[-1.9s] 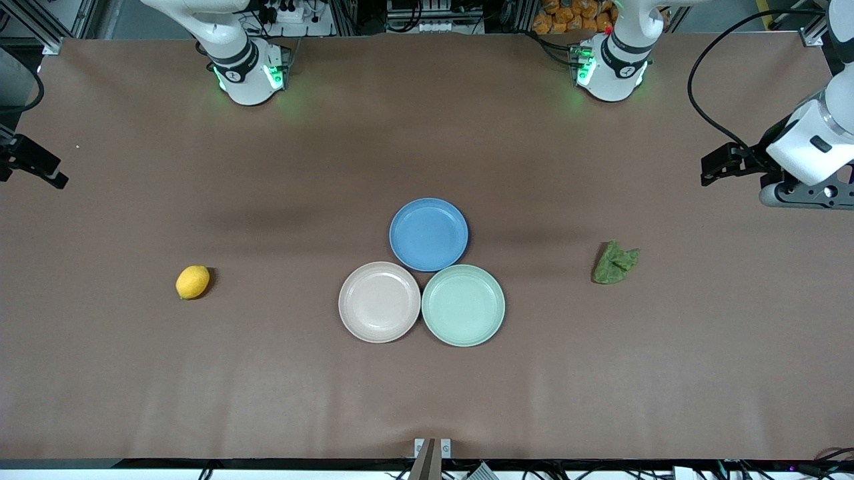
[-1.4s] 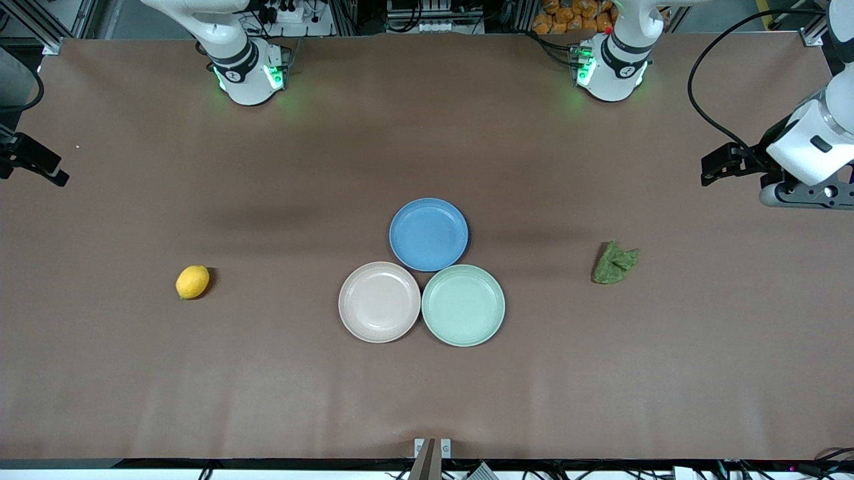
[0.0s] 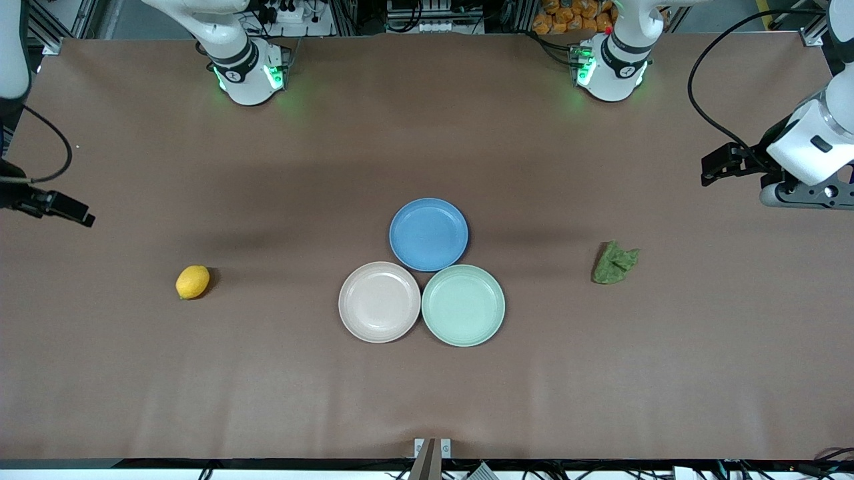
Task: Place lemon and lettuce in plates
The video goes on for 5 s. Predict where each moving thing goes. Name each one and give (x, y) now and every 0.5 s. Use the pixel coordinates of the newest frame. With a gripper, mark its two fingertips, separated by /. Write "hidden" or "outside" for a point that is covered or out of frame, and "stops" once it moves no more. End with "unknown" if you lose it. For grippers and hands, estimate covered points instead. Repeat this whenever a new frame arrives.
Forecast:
yellow lemon: (194, 281) (194, 281) (194, 281) (194, 281) (194, 281) (194, 281) (194, 281) (195, 282) (203, 285) (229, 288) (259, 290)
robot's left gripper: (704, 182)/(759, 184) (704, 182)/(758, 185) (704, 183)/(758, 185) (704, 183)/(758, 185) (700, 185)/(754, 188) (688, 196)/(740, 199) (684, 201)/(735, 204) (671, 209)/(720, 212) (659, 218)/(706, 222) (636, 226)/(681, 229) (624, 234)/(666, 236)
robot's right gripper: (45, 213)/(90, 221) (48, 233)/(90, 244) (80, 246)/(112, 266) (125, 270)/(155, 290) (152, 268)/(181, 286) (170, 270)/(199, 287) (178, 271)/(206, 287) (189, 275)/(207, 287) (196, 277)/(214, 290) (218, 280)/(234, 295) (257, 280)/(272, 298)

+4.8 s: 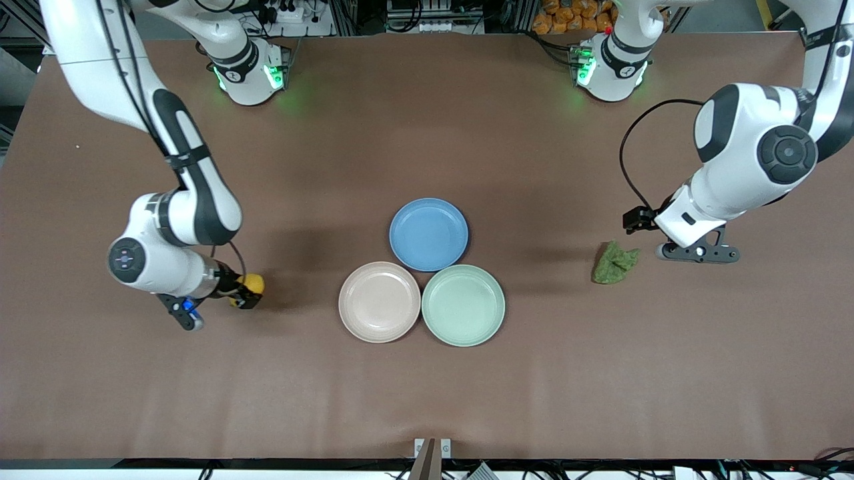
yellow lemon: (247, 289) (279, 291) (308, 301) (340, 305) (356, 305) (367, 307) stops
robot's left gripper: (629, 231)/(672, 234) (617, 240)/(657, 243) (602, 250)/(639, 252) (594, 257)/(629, 260) (590, 261)/(625, 264) (589, 263)/(623, 267) (596, 266)/(616, 269) (600, 267)/(612, 270) (610, 269)/(612, 270) (615, 274)/(617, 274) (607, 282)/(609, 283)
robot's right gripper: (243, 280)/(259, 297) (274, 280)/(288, 299) (303, 291)/(317, 311) (335, 295)/(348, 315) (362, 295)/(375, 315) (364, 292)/(379, 315) (352, 293)/(372, 320) (317, 296)/(341, 322) (294, 293)/(320, 318) (250, 289)/(281, 309) (212, 282)/(245, 298)

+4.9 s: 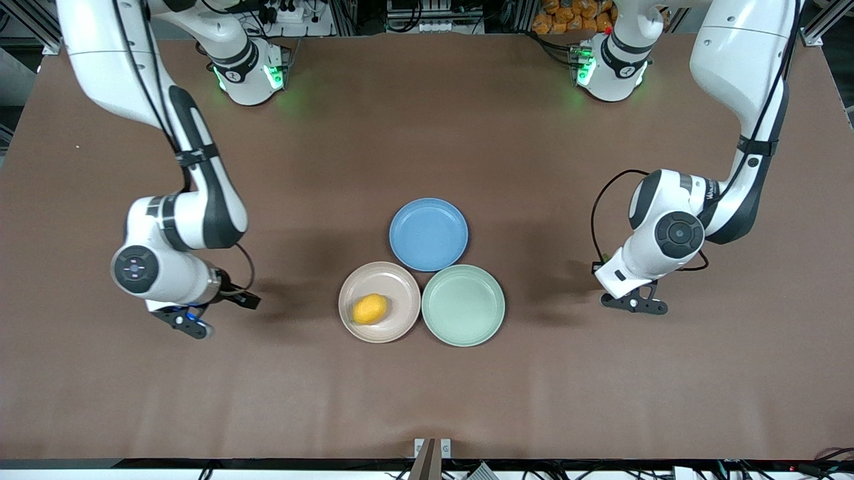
green lettuce leaf: hidden hidden hidden (529, 291) (497, 295) (479, 302) (470, 308) (462, 315) (448, 322) stops
robot's left gripper: (609, 281)/(611, 281) (595, 289)/(597, 289) (556, 290)/(558, 290) (524, 292)/(526, 292) (494, 298)/(496, 298) (475, 307)/(477, 307) (467, 316)/(468, 316) (461, 318)/(471, 315) (446, 315)/(477, 307) stops
robot's right gripper: (221, 283)/(253, 299) (188, 273)/(220, 286) (166, 257)/(198, 269) (171, 248)/(202, 259) (166, 239)/(198, 250) (151, 229)/(183, 239) (145, 219)/(179, 228) (148, 221)/(186, 226) (120, 217)/(163, 219) (90, 216)/(135, 215) (69, 208)/(117, 205)

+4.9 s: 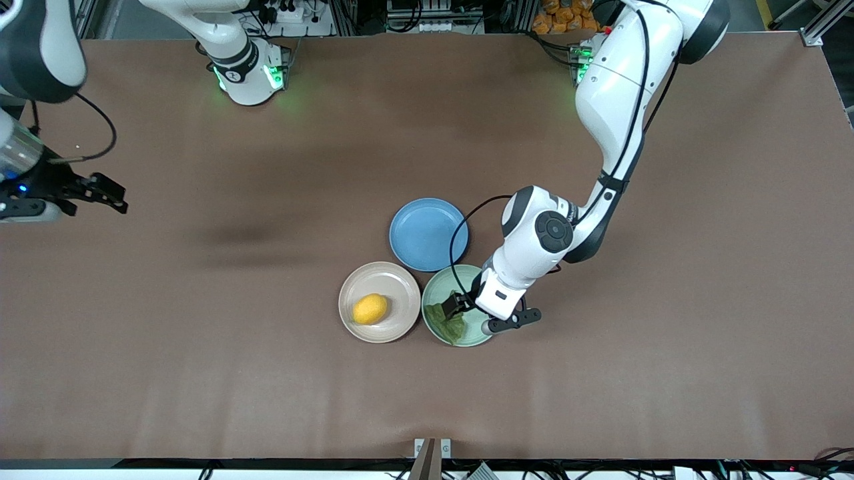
robot's left gripper: (447, 317)/(479, 309) (455, 313)/(488, 305) (477, 310)/(512, 303) (513, 308)/(550, 304) (560, 307)/(598, 304) (598, 310)/(636, 308) (613, 306)/(653, 304) (626, 304)/(666, 302) (636, 293)/(678, 290) (646, 267)/(689, 265) (651, 253)/(696, 251)
robot's right gripper: (76, 211)/(123, 209) (41, 196)/(94, 193) (9, 175)/(67, 172) outside/(59, 164) outside/(57, 152) outside/(54, 151) outside/(48, 149) stops

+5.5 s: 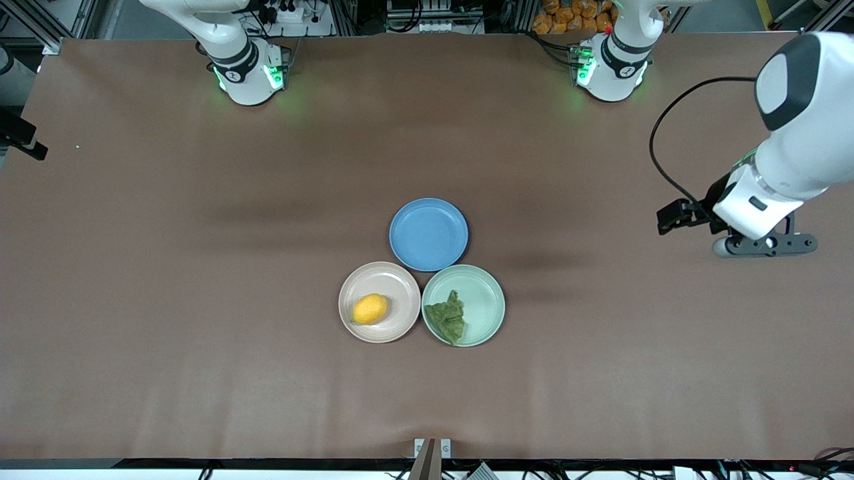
robot's left gripper: (662, 231)/(709, 230) (674, 209)/(724, 207) (676, 209)/(726, 207) (679, 205)/(730, 203) (691, 193)/(743, 191) (698, 178)/(751, 176) (702, 178)/(756, 176) (704, 178)/(757, 176) (704, 177)/(758, 180) (704, 179)/(758, 182) (710, 181)/(765, 181)

